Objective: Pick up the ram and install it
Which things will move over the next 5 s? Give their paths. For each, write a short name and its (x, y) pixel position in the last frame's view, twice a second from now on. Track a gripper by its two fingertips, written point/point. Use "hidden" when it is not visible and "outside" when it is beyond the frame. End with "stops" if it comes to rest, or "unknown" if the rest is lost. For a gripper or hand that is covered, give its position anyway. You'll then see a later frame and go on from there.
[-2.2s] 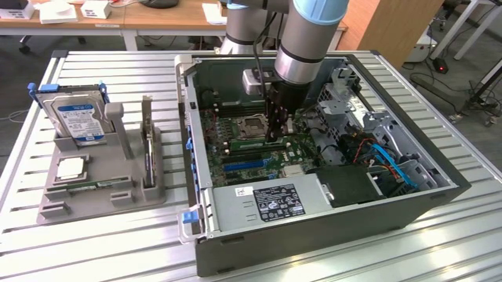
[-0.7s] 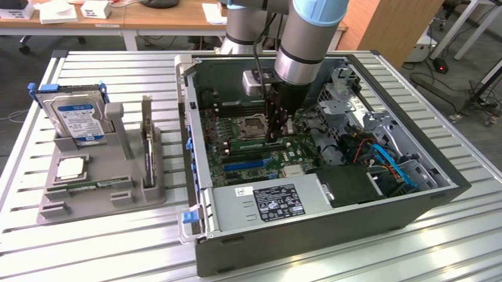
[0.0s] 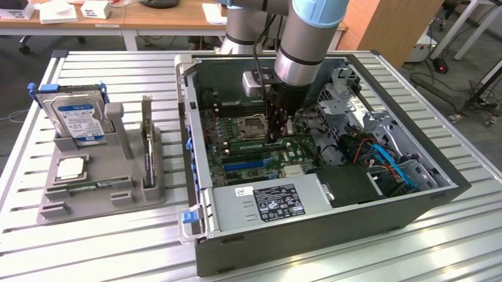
gripper: (270, 141)/(270, 141) (270, 141)/(270, 141) (269, 139)/(271, 144) (269, 139)/(271, 144) (270, 137)/(271, 142) (271, 133)/(272, 138) (271, 130)/(273, 135) stops

